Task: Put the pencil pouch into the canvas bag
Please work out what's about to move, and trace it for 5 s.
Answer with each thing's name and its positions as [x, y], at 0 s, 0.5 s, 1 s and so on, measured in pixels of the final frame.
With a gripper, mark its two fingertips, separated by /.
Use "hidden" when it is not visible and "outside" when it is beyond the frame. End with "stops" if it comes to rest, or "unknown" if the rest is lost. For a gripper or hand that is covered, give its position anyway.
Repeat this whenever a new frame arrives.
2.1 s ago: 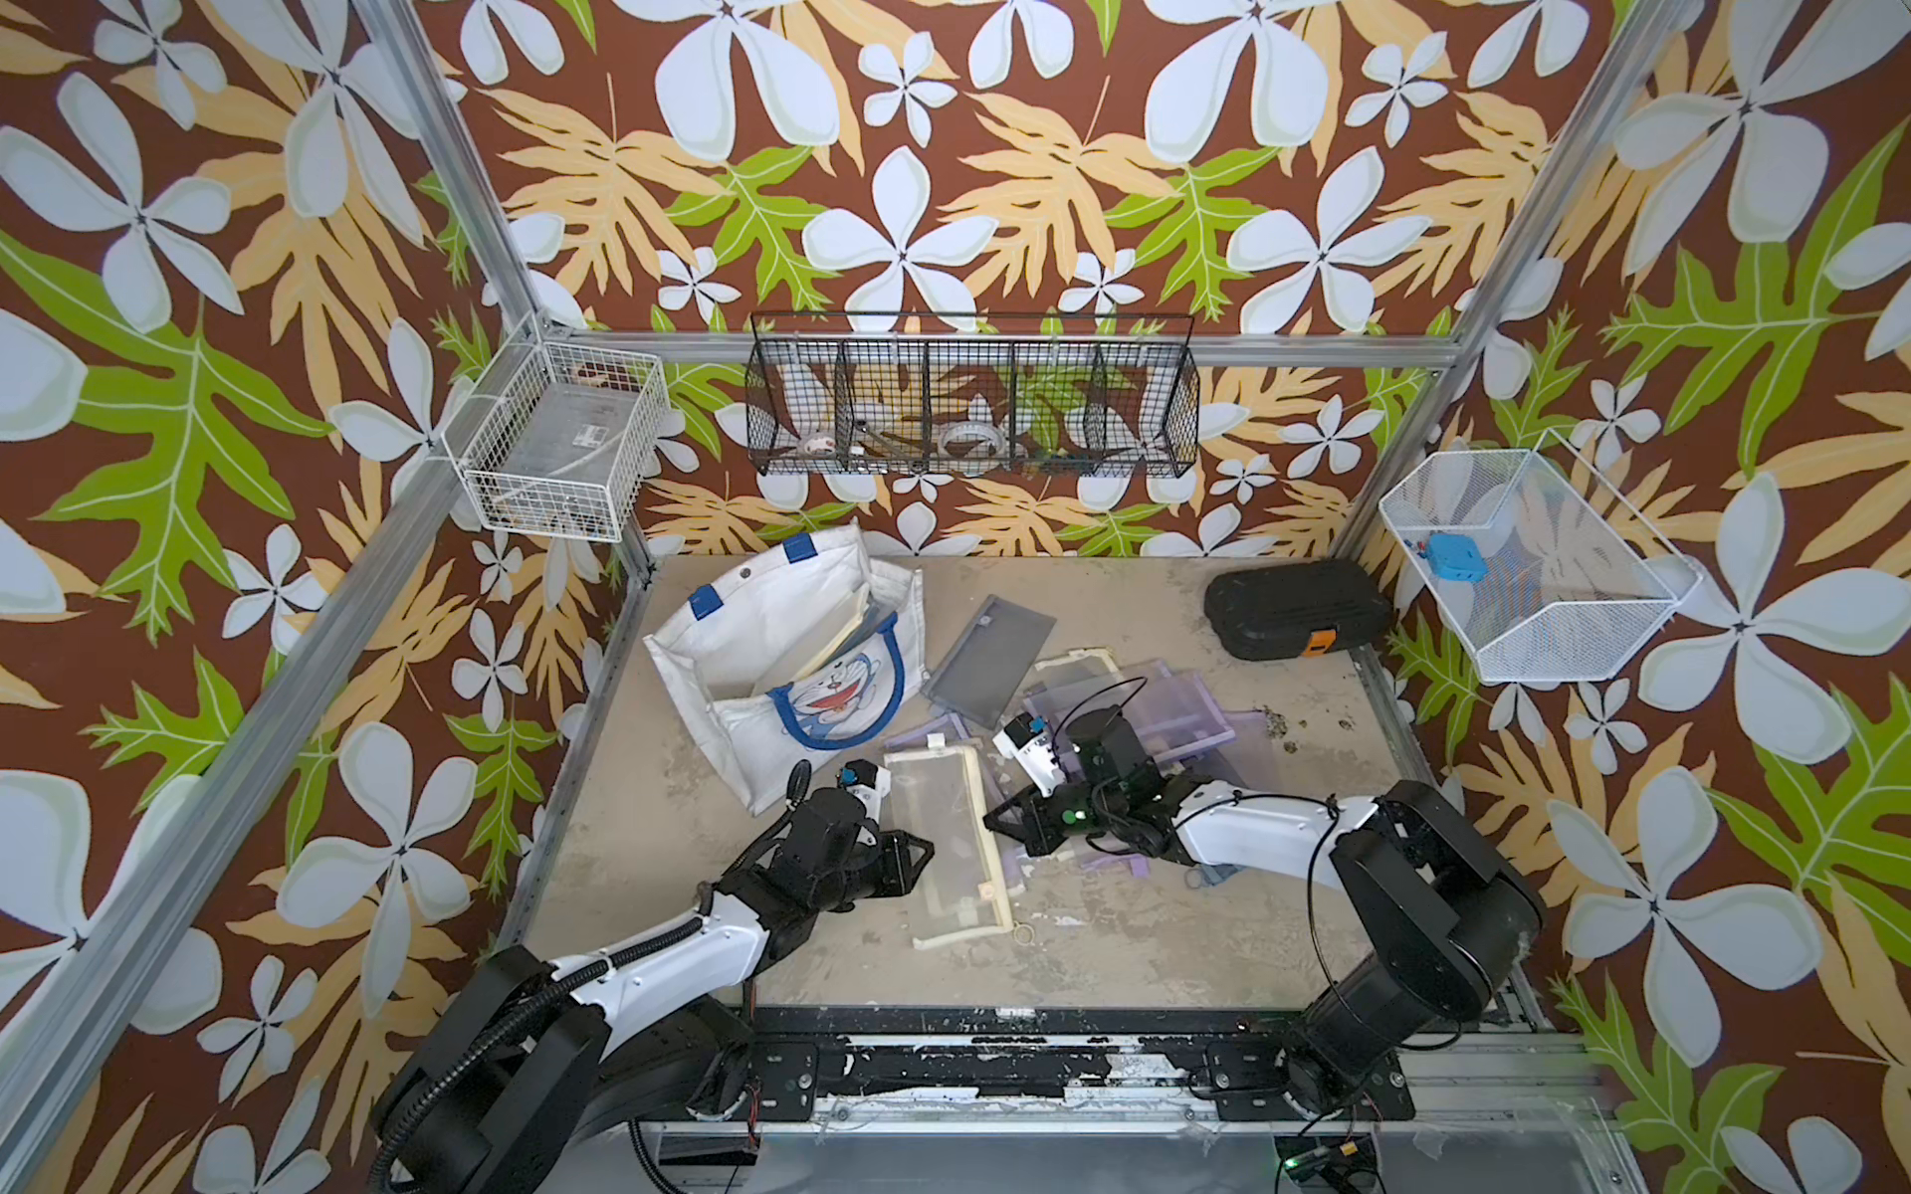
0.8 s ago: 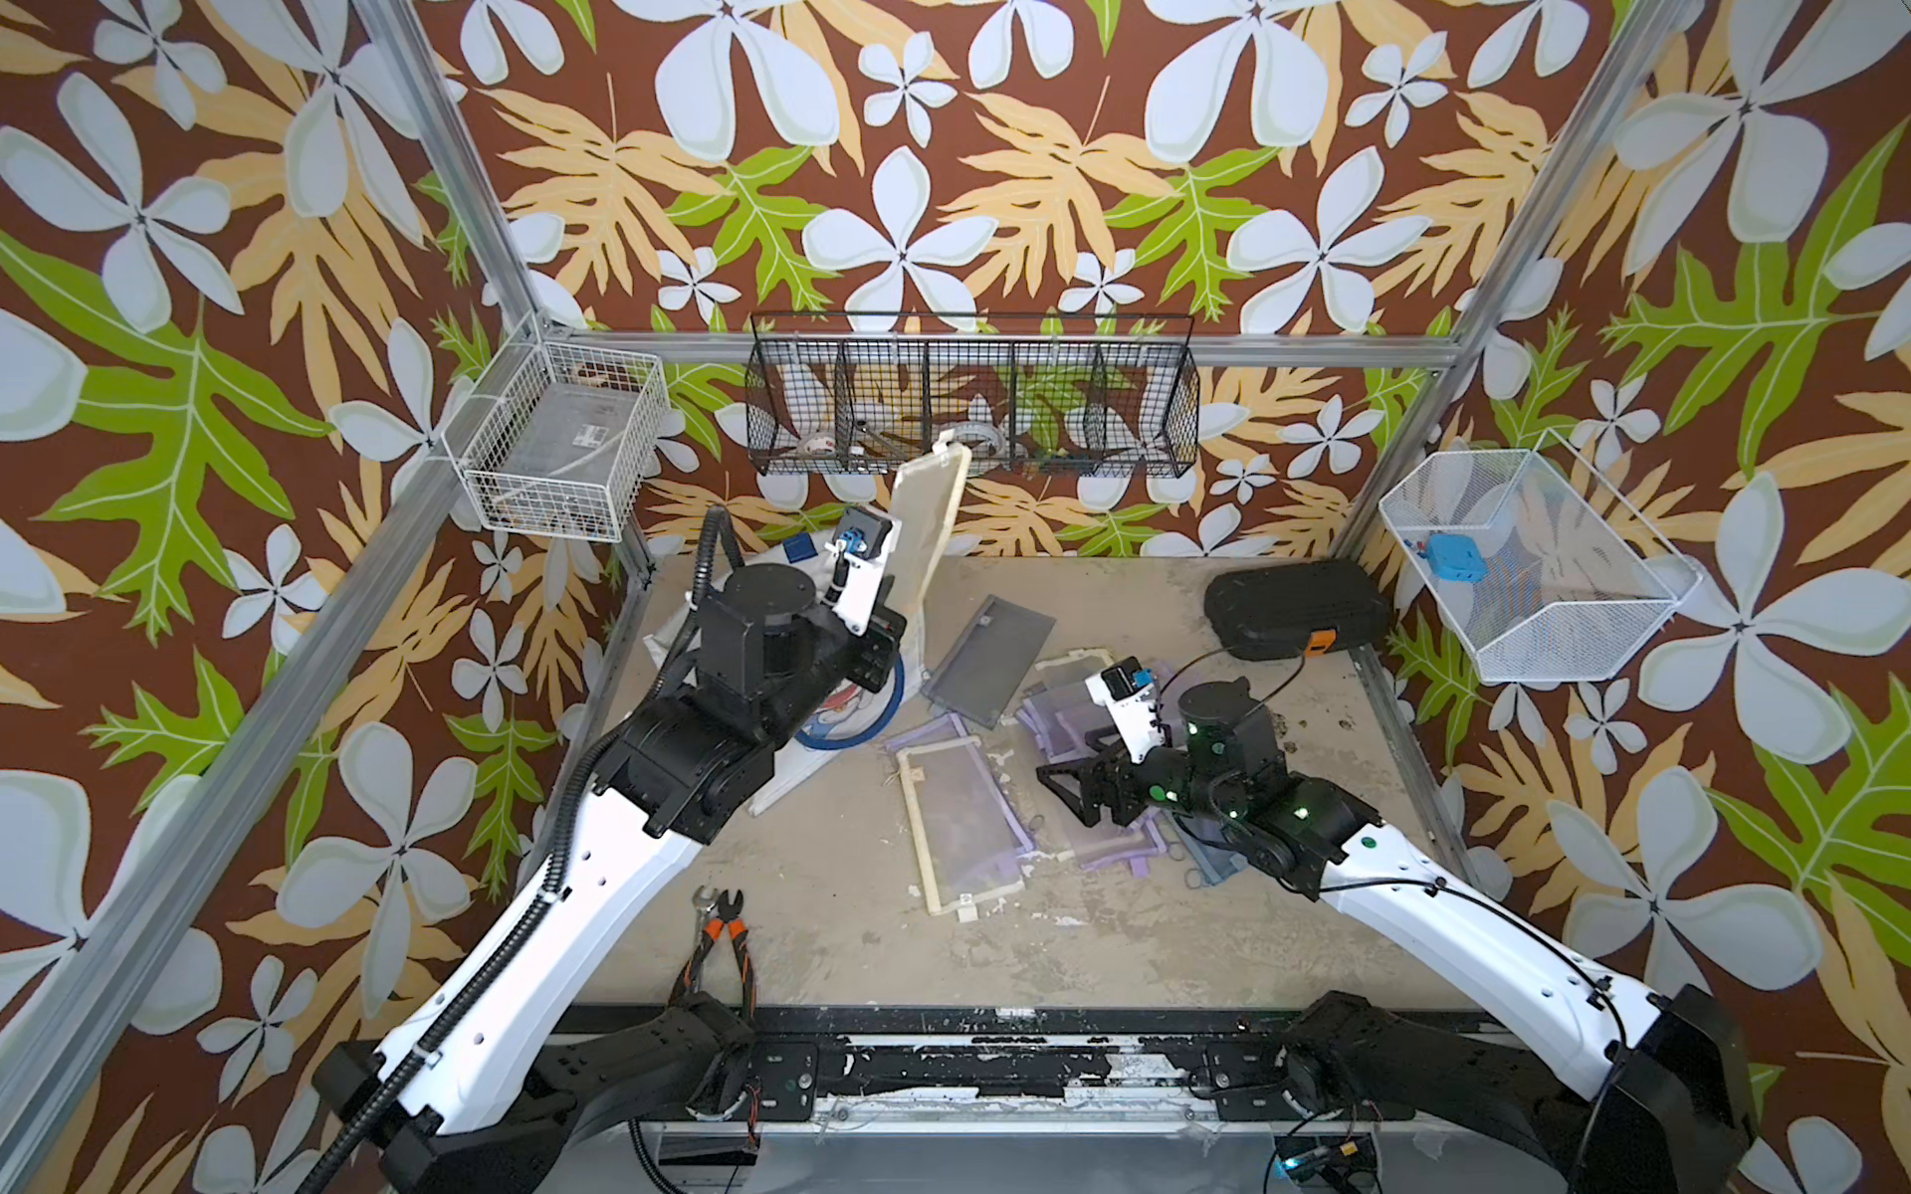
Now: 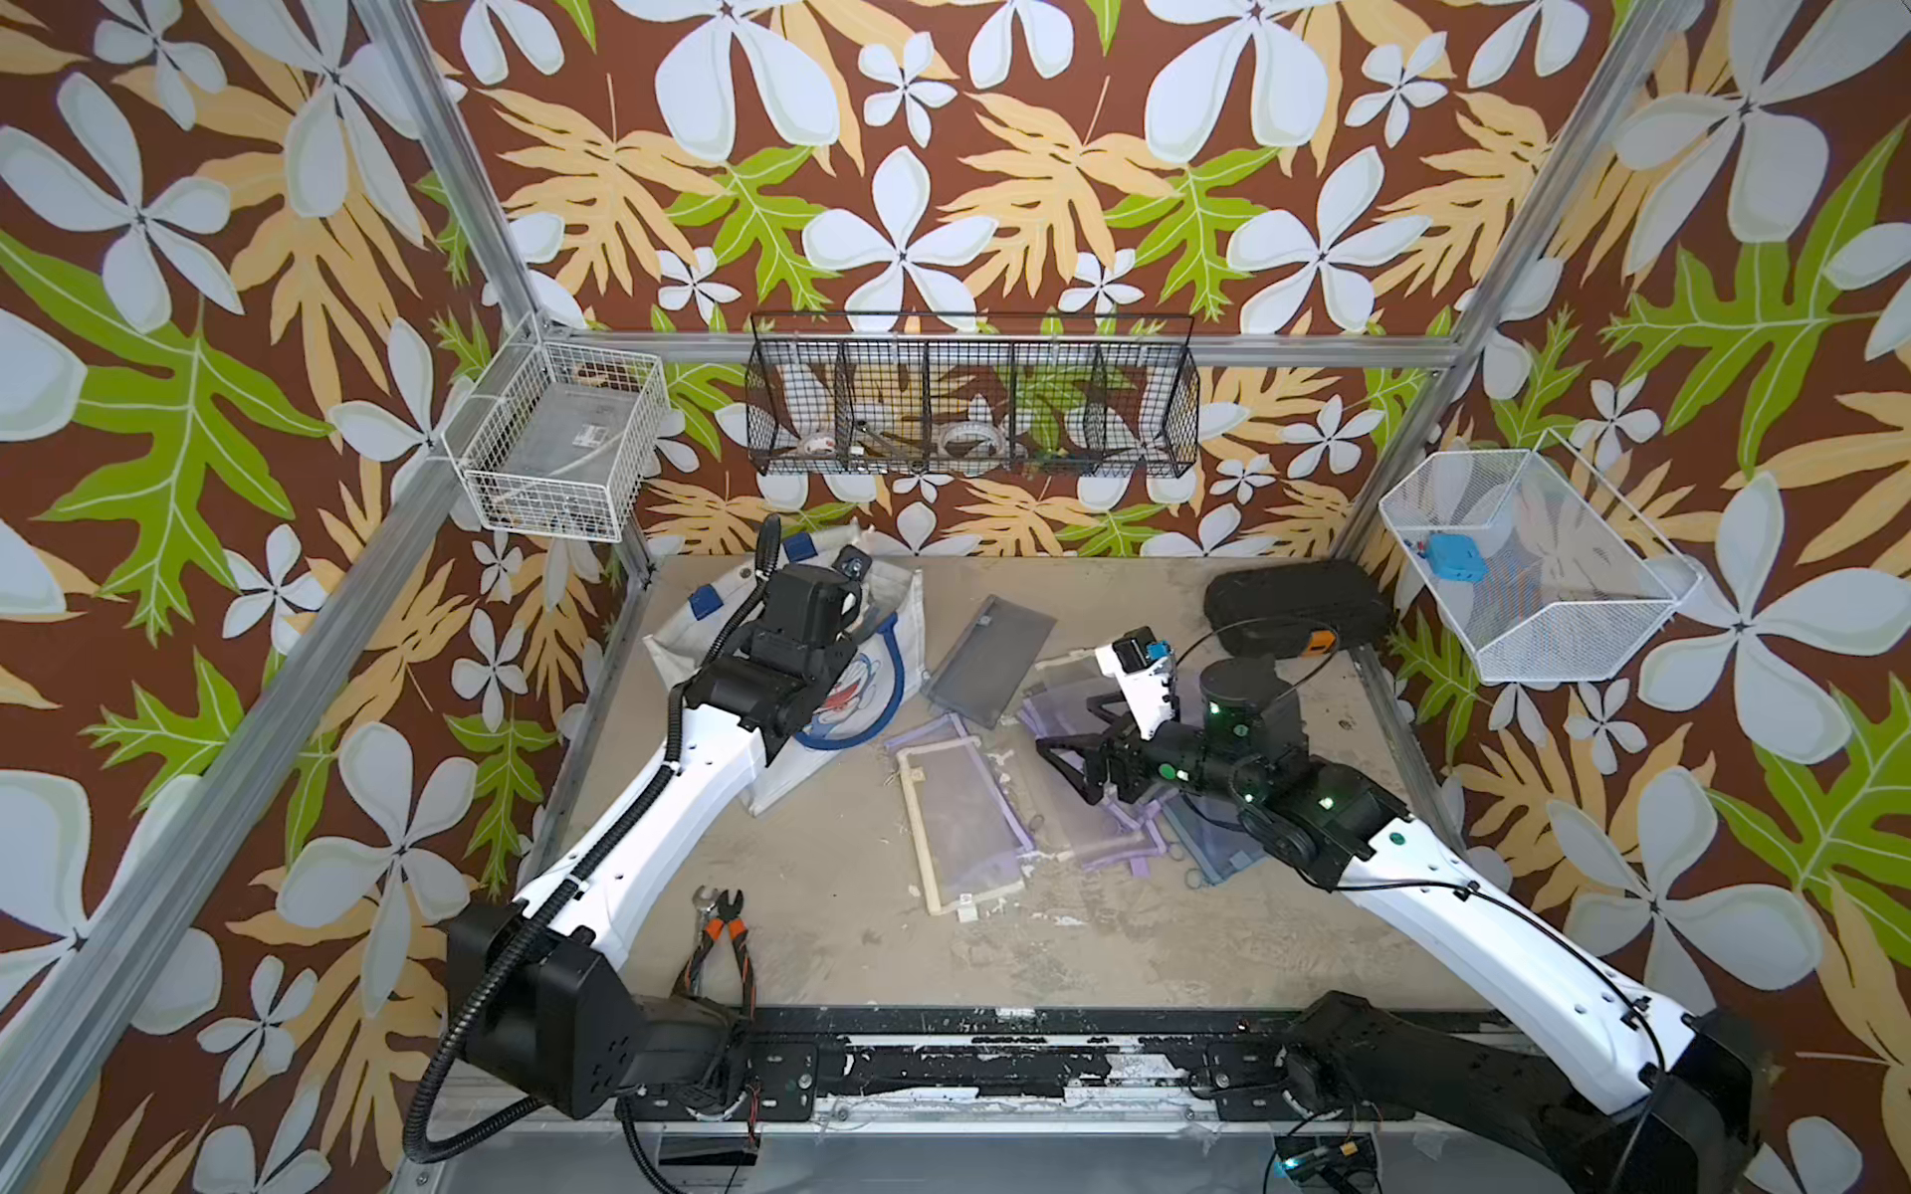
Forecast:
cream-edged mesh pouch: [961, 824] [961, 824] [961, 824] [961, 824] [961, 824] [961, 824] [961, 824] [954, 819] [948, 818] [948, 774] [923, 627]
robot's left gripper: [800, 621]/[803, 623] [790, 608]/[828, 628] [826, 593]/[836, 597] [844, 617]/[847, 618] [824, 605]/[860, 616] [886, 845]/[929, 849] [900, 858]/[940, 850] [918, 853]/[944, 848] [929, 847]/[931, 847] [946, 811]/[948, 812] [944, 668]/[947, 670]
robot's right gripper: [1038, 744]/[1087, 705] [1041, 748]/[1089, 708] [1039, 745]/[1087, 707] [1039, 742]/[1087, 703] [1038, 758]/[1089, 723] [1012, 826]/[1057, 800] [999, 855]/[1037, 834] [984, 856]/[1015, 837] [986, 851]/[1019, 831] [1002, 813]/[1037, 784] [1030, 780]/[1065, 748]

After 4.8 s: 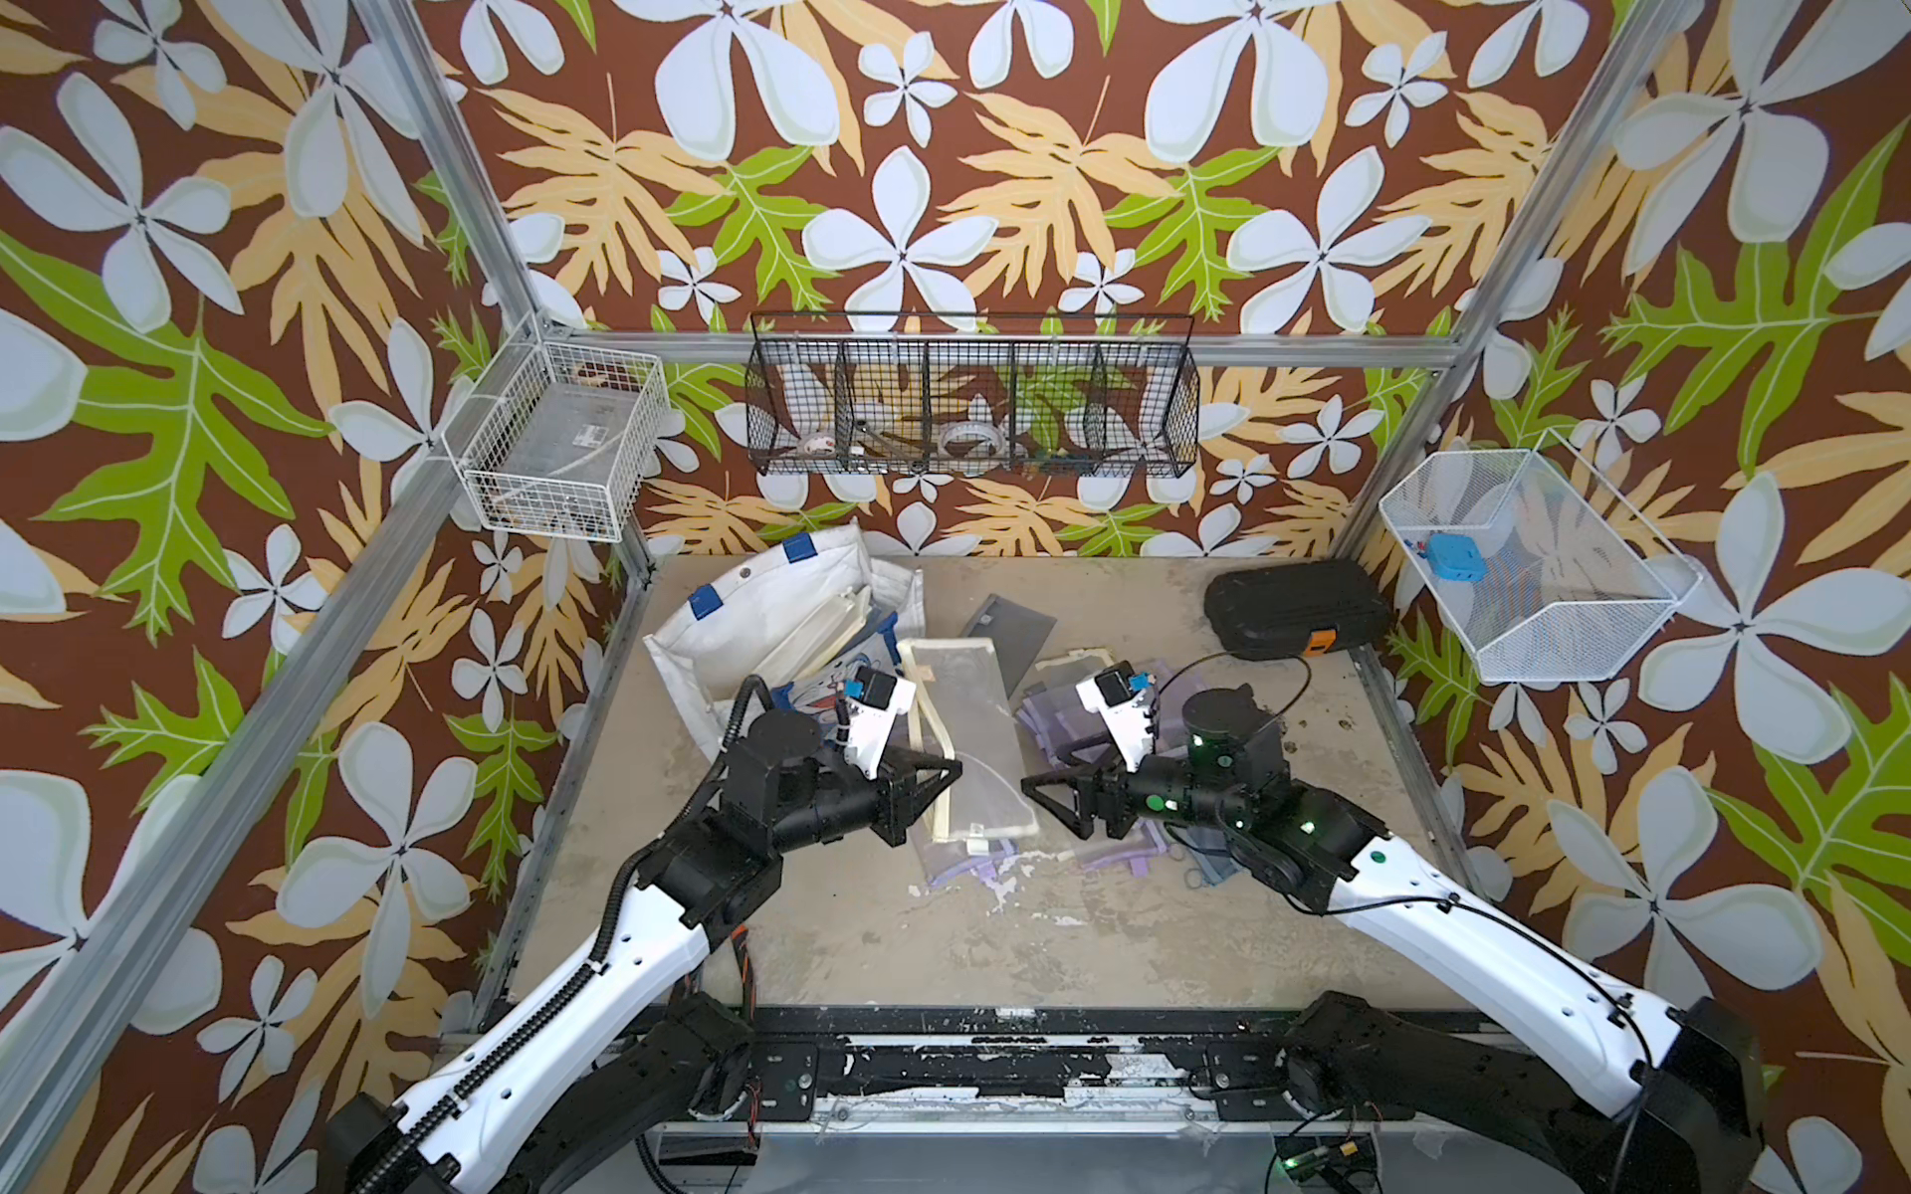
cream-edged mesh pouch: [967, 737] [872, 501] [797, 573] hidden [800, 639] stops
purple mesh pouch: [947, 800] [947, 800] [947, 800] [947, 800] [947, 800] [947, 800] [947, 800] [947, 800] [949, 805] [966, 796] [982, 776]
robot's left gripper: [958, 765]/[960, 766] [878, 582]/[881, 585] [774, 611]/[777, 613] [769, 618]/[801, 643] [794, 616]/[846, 642] [898, 816]/[946, 829] [892, 833]/[929, 828] [902, 839]/[933, 834] [919, 833]/[946, 826] [925, 837]/[951, 832] [925, 782]/[963, 795]
robot's right gripper: [1023, 785]/[1057, 753] [1031, 780]/[1067, 748] [1045, 768]/[1078, 734] [1058, 761]/[1090, 722] [1057, 762]/[1090, 724] [1037, 799]/[1072, 775] [1002, 835]/[1035, 817] [974, 818]/[1006, 803] [970, 823]/[989, 814] [990, 820]/[992, 819] [1014, 800]/[1016, 798]

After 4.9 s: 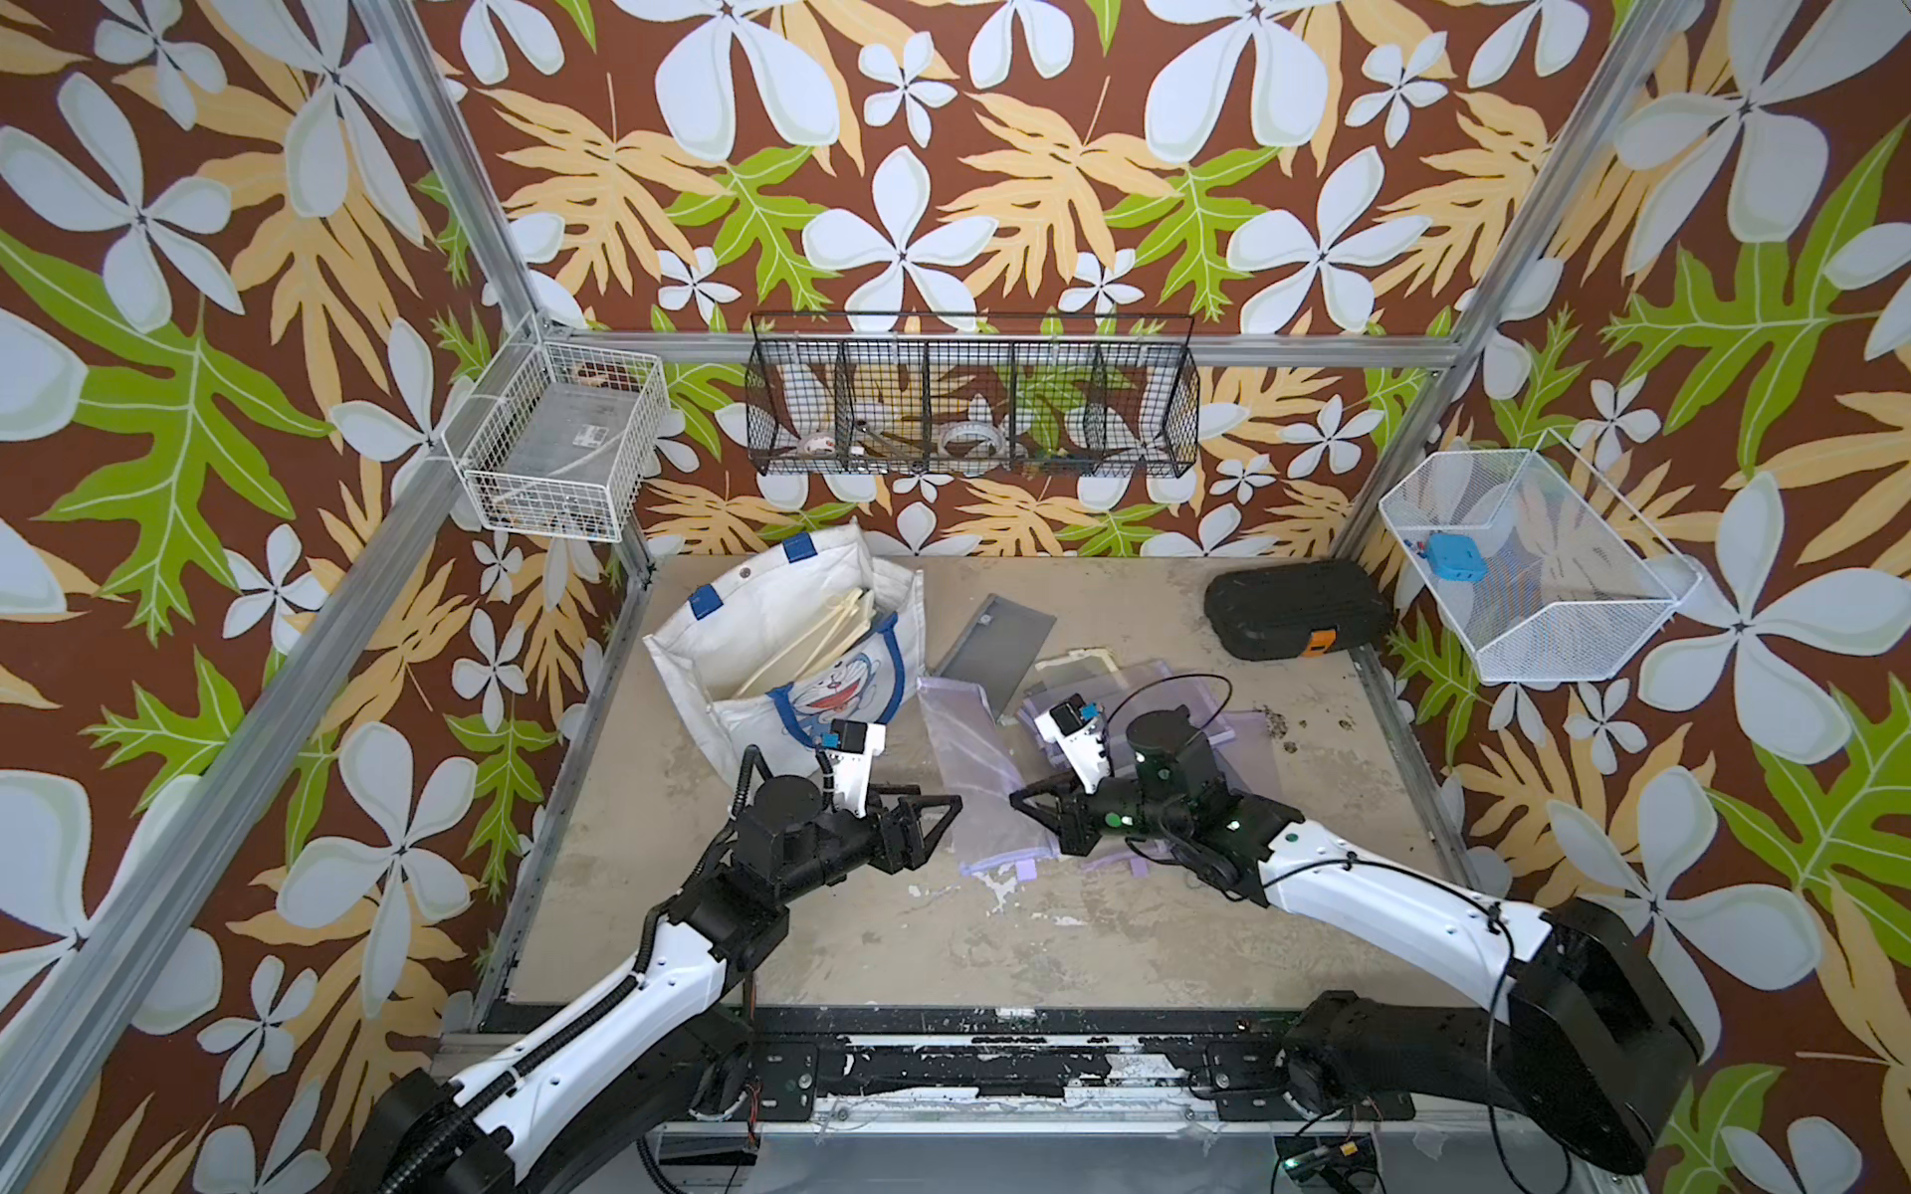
purple mesh pouch: [982, 776] [982, 776] [961, 687] [902, 577] [832, 574] hidden hidden hidden hidden [794, 633] [794, 633]
robot's left gripper: [920, 791]/[959, 802] [970, 772]/[985, 780] [958, 696]/[961, 697] [871, 574]/[874, 576] [796, 594]/[797, 596] [786, 572]/[788, 573] [790, 612]/[792, 614] [774, 608]/[808, 632] [786, 586]/[838, 607] [908, 744]/[961, 772] [926, 775]/[966, 808]
robot's right gripper: [1012, 801]/[1013, 799] [1011, 803]/[1012, 801] [1009, 795]/[1044, 744] [1039, 761]/[1088, 715] [1042, 740]/[1085, 697] [1050, 744]/[1089, 700] [1044, 742]/[1078, 699] [1039, 726]/[1072, 684] [1049, 727]/[1089, 688] [1074, 752]/[1127, 733] [1058, 739]/[1112, 721]

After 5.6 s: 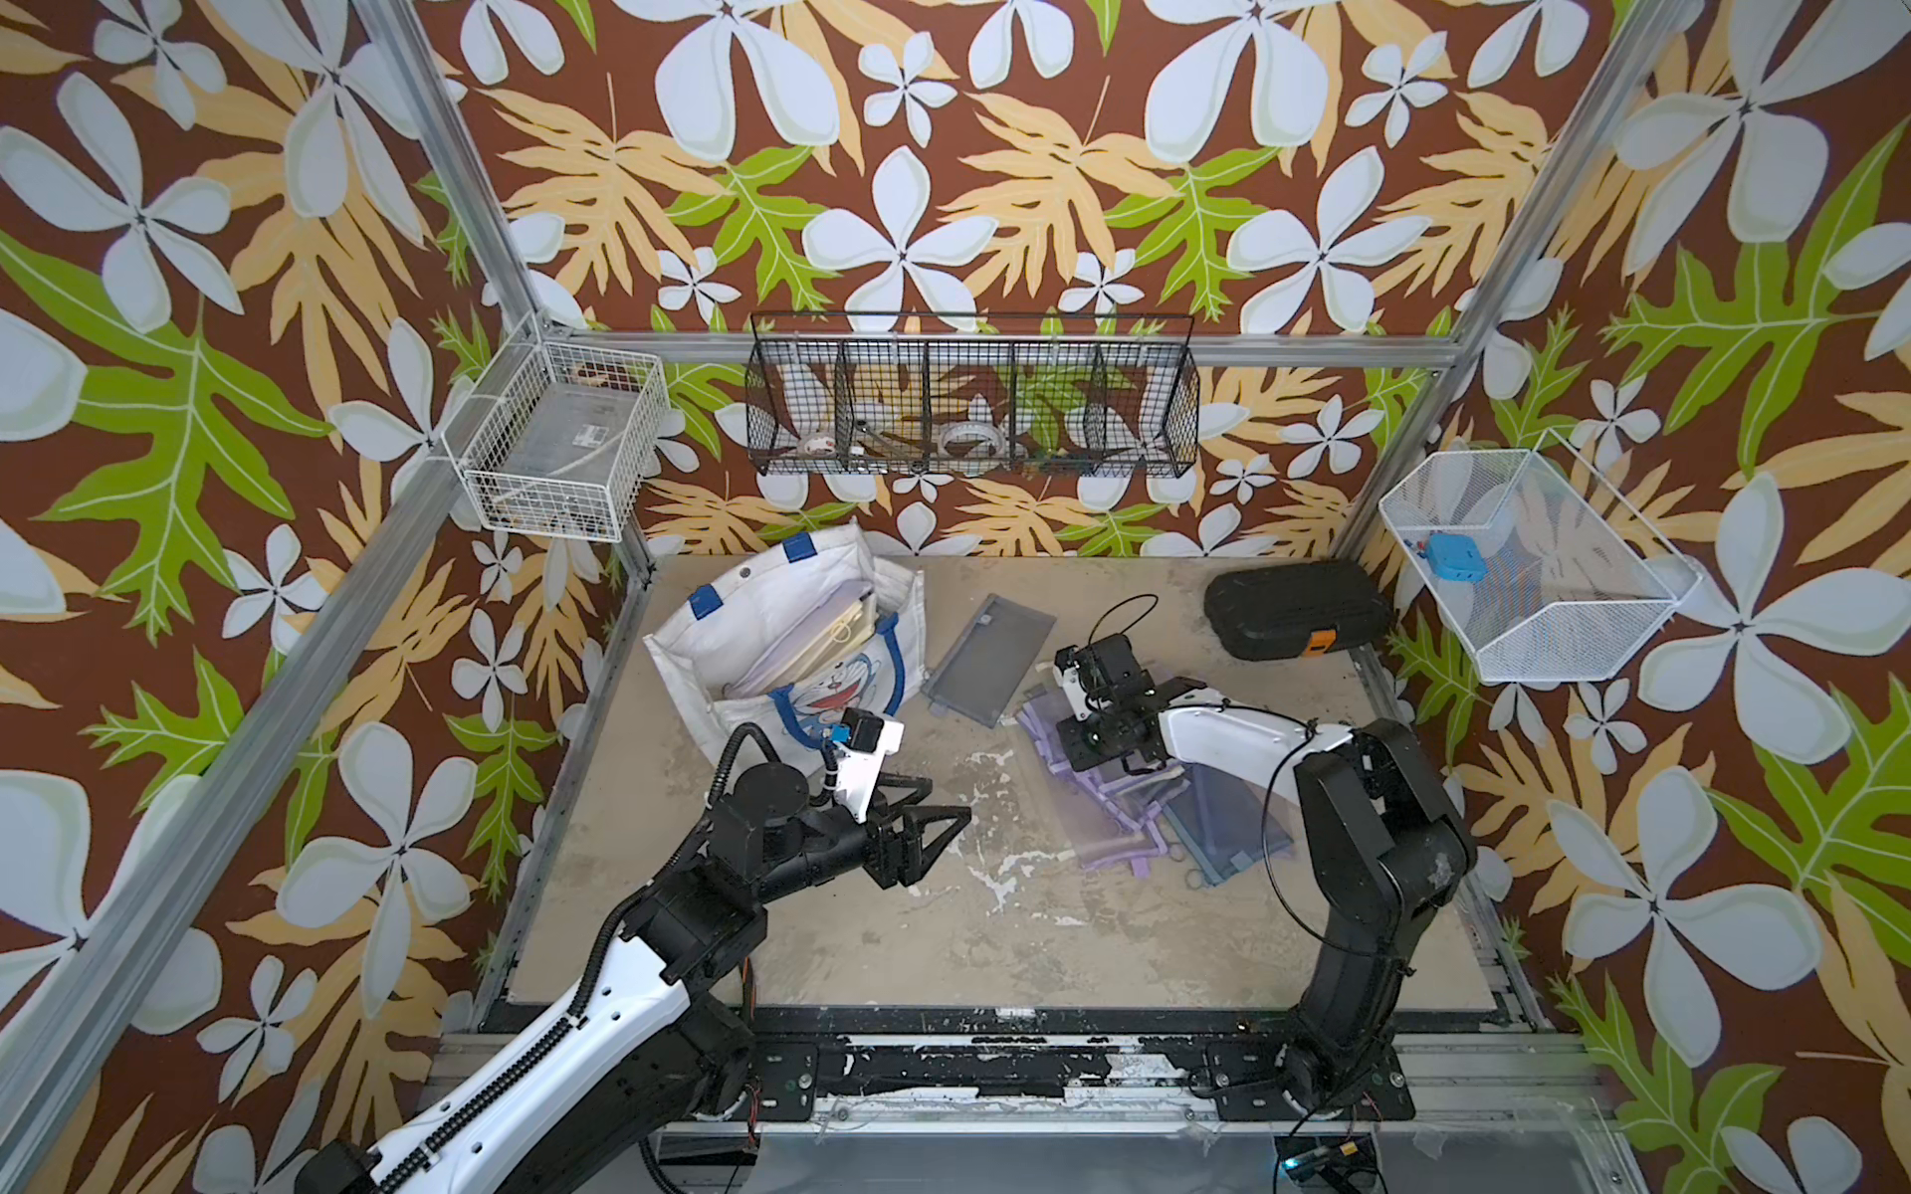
purple mesh pouch: [1093, 749] [1093, 761] [1075, 842] [1066, 855] [1063, 860] [1053, 845] [1001, 694] [884, 546] [818, 558] [805, 596] [796, 621]
robot's left gripper: [933, 786]/[969, 814] [933, 789]/[968, 801] [929, 820]/[958, 808] [975, 850]/[1016, 841] [1018, 864]/[1047, 857] [1048, 846]/[1051, 846] [1013, 714]/[1016, 716] [845, 579]/[847, 580] [796, 579]/[798, 581] [813, 626]/[815, 628] [787, 595]/[834, 627]
robot's right gripper: [1076, 743]/[1081, 741] [1048, 774]/[1050, 772] [1024, 871]/[1026, 867] [1031, 912]/[1032, 909] [1036, 916]/[1037, 912] [1039, 915]/[1042, 905] [1040, 888]/[1073, 815] [1021, 830]/[1069, 777] [1047, 806]/[1095, 754] [1042, 820]/[1084, 762] [1036, 820]/[1078, 763]

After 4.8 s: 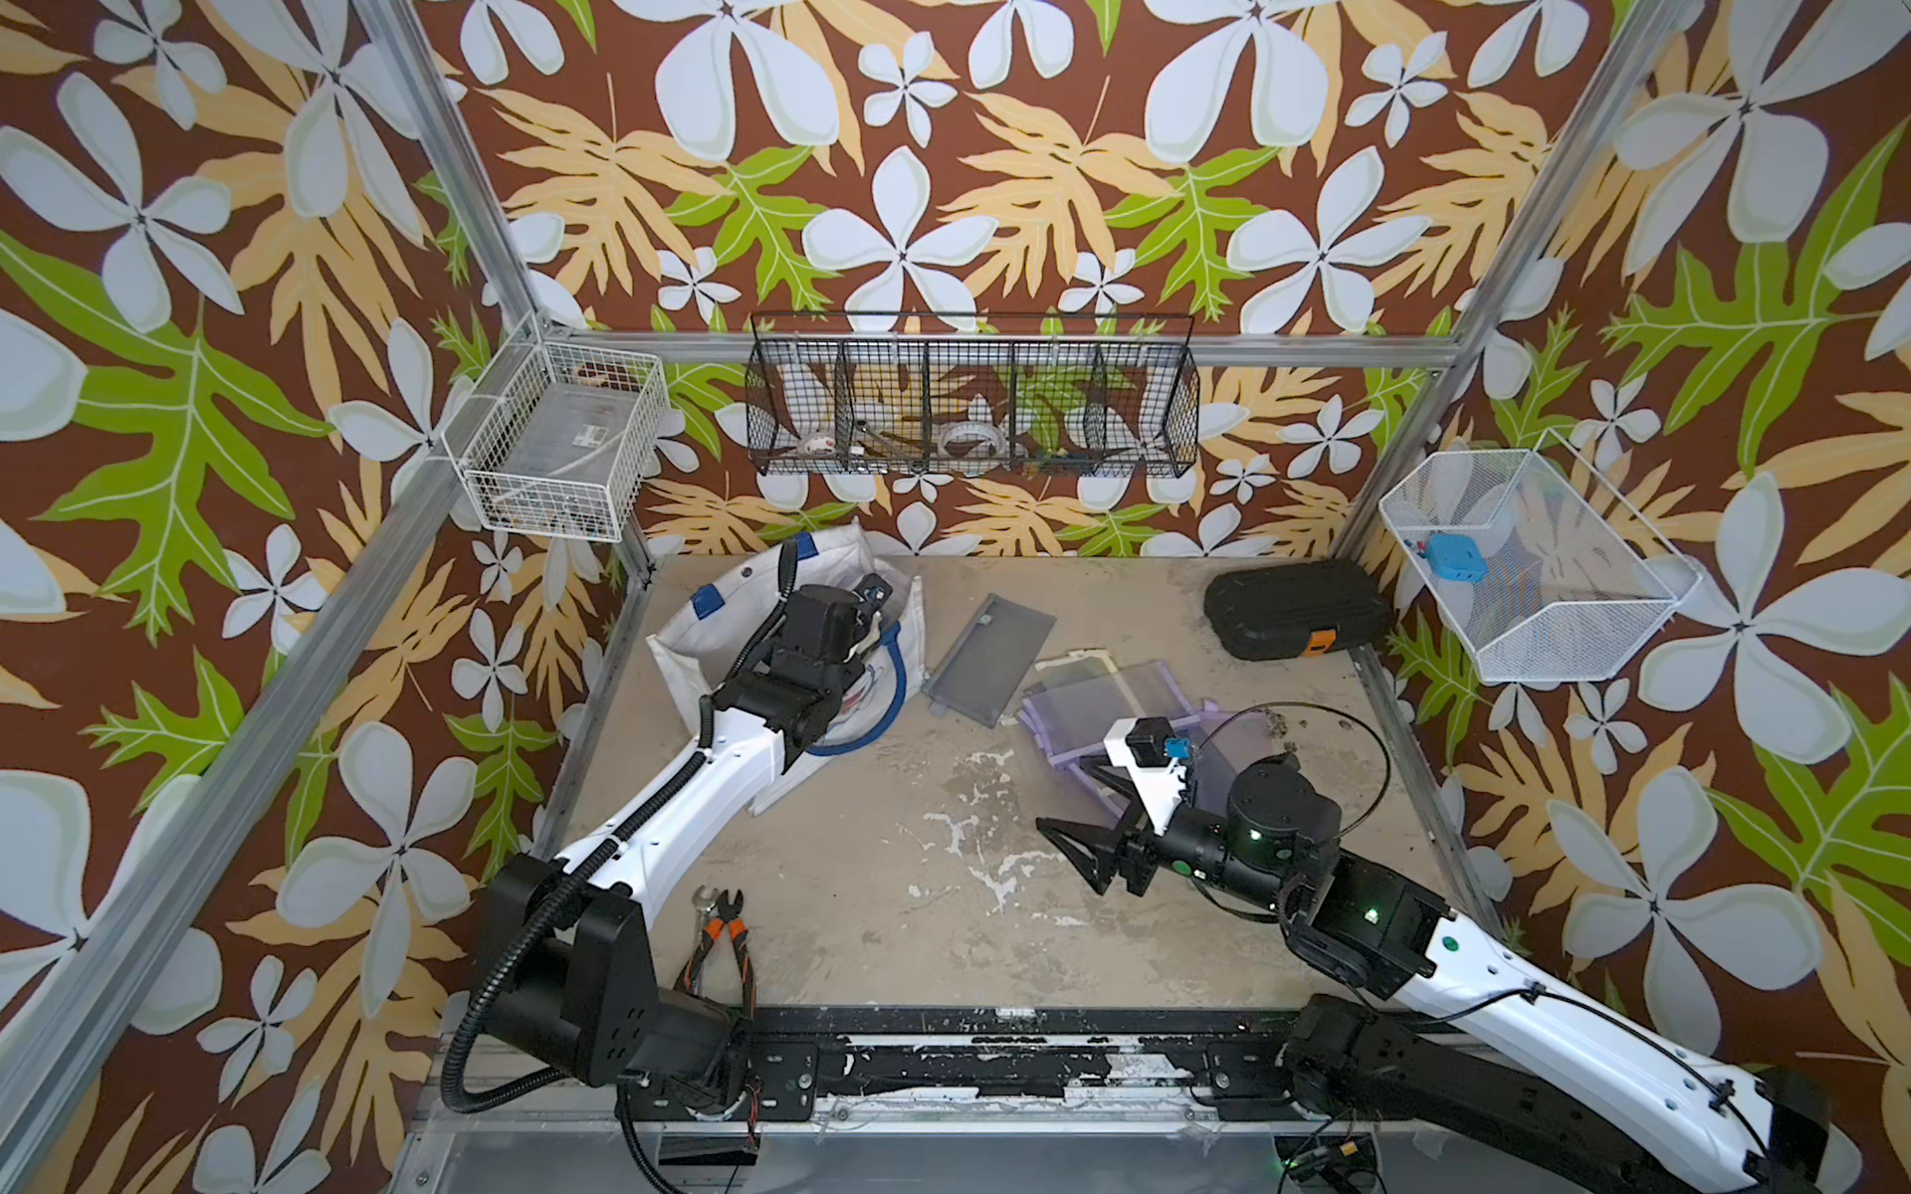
purple mesh pouch: [1114, 713] [1114, 713] [1114, 713] [1114, 713] [1110, 717] [1090, 718] [1038, 714] [994, 722] [990, 745] [969, 710] [926, 641]
robot's left gripper: [798, 624]/[827, 647] [782, 576]/[840, 599] [892, 723]/[934, 739] [918, 742]/[950, 763] [920, 753]/[950, 769] [913, 756]/[945, 769] [911, 748]/[939, 778] [887, 709]/[924, 751] [903, 688]/[943, 753] [948, 724]/[962, 762] [929, 732]/[931, 735]
robot's right gripper: [1037, 822]/[1079, 763] [1040, 797]/[1090, 750] [1071, 737]/[1127, 713] [1039, 767]/[1086, 725] [1052, 771]/[1076, 750] [1039, 757]/[1042, 755] [1028, 745]/[1030, 742] [1020, 767]/[1021, 763] [1035, 802]/[1035, 798] [1041, 814]/[1041, 810] [1039, 795]/[1050, 730]

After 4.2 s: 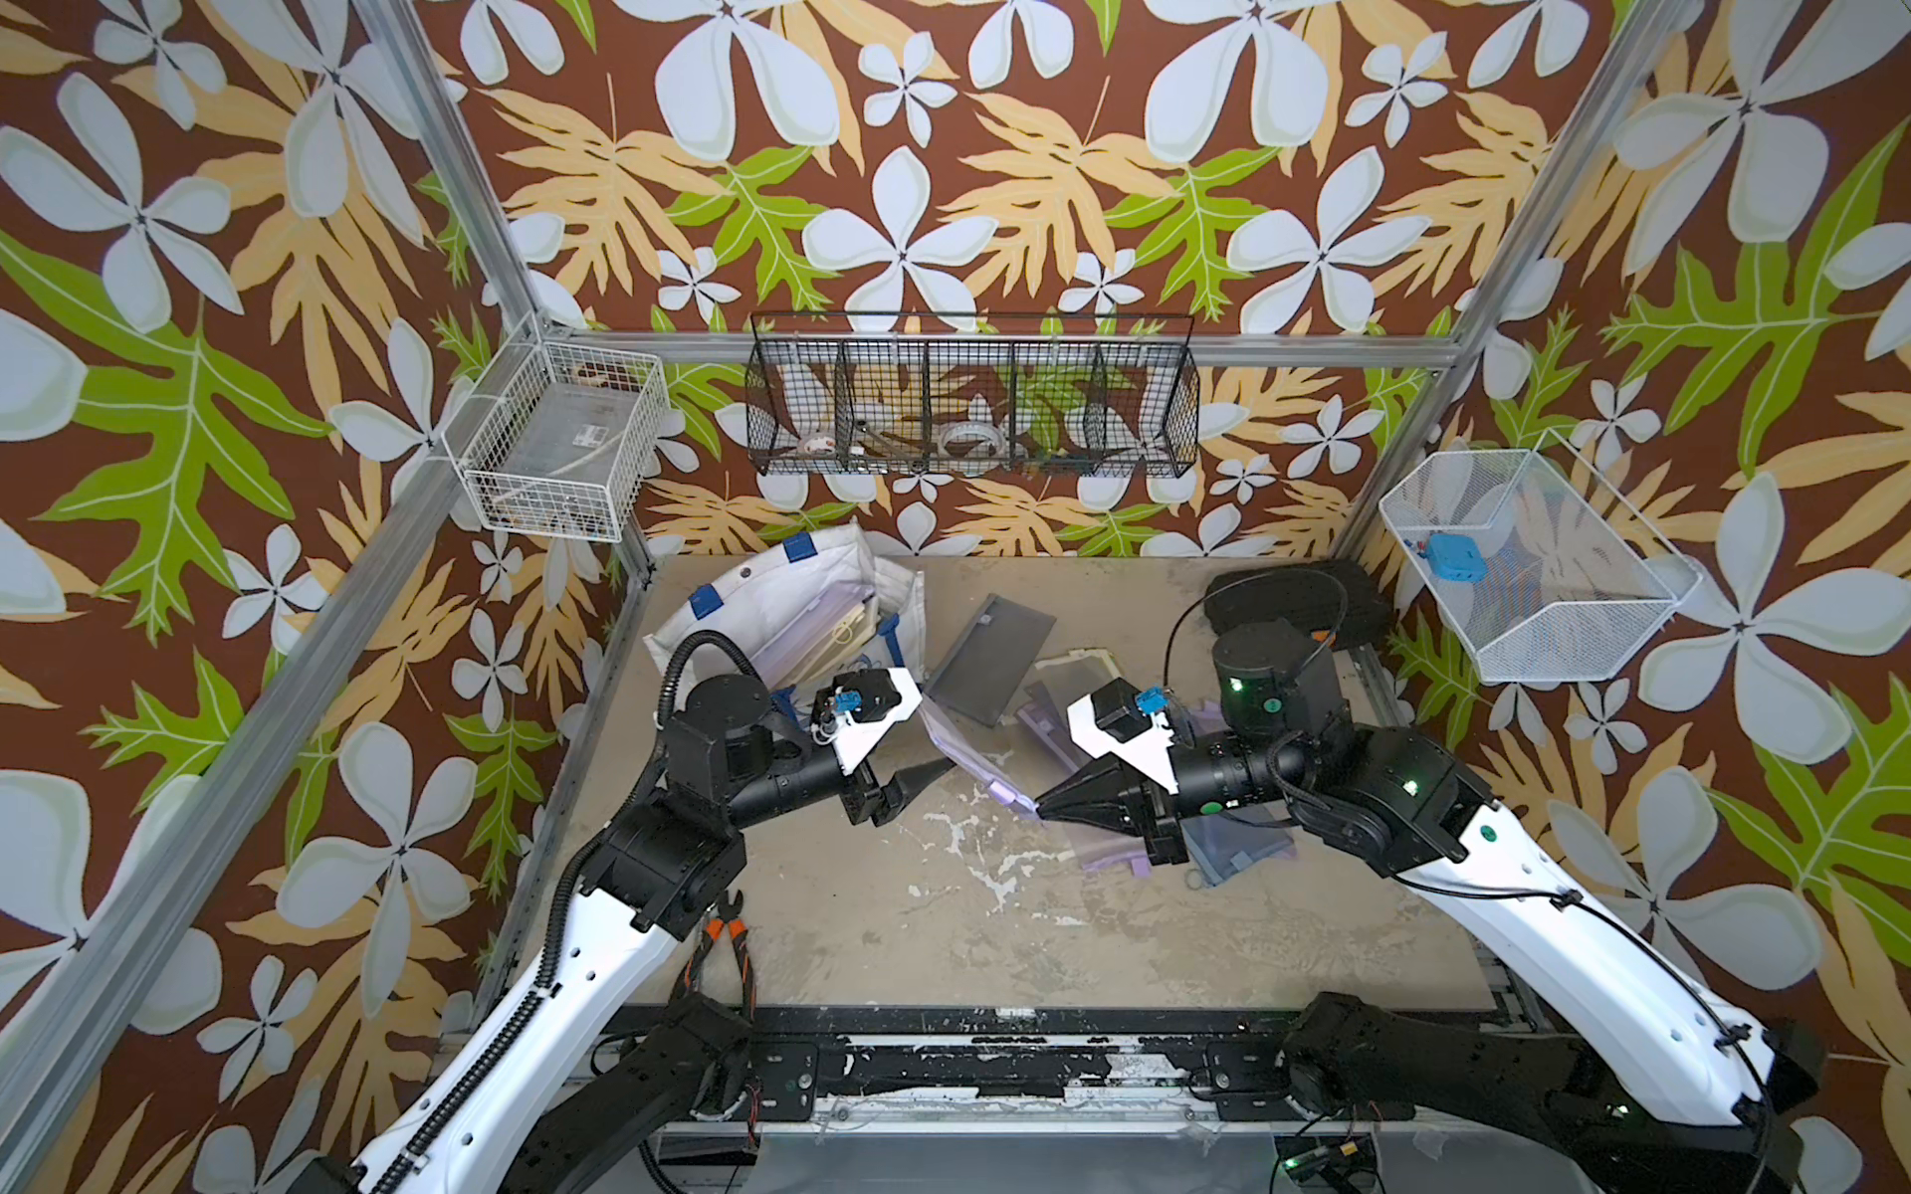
purple mesh pouch: [994, 752] [951, 683] [909, 613] [866, 543] [825, 562] [816, 580] [812, 586] [809, 591] [799, 608] stops
robot's left gripper: [925, 690]/[959, 757] [952, 748]/[956, 760] [893, 685]/[896, 688] [831, 548]/[833, 550] [792, 555]/[795, 557] [798, 588]/[801, 589] [797, 598]/[798, 600] [768, 581]/[826, 605] [788, 573]/[842, 592] [799, 564]/[814, 567] [803, 576]/[821, 579]
robot's right gripper: [1039, 811]/[1038, 806] [1040, 807]/[1039, 802] [1049, 750]/[1088, 681] [1056, 737]/[1121, 681] [1067, 724]/[1133, 672] stops

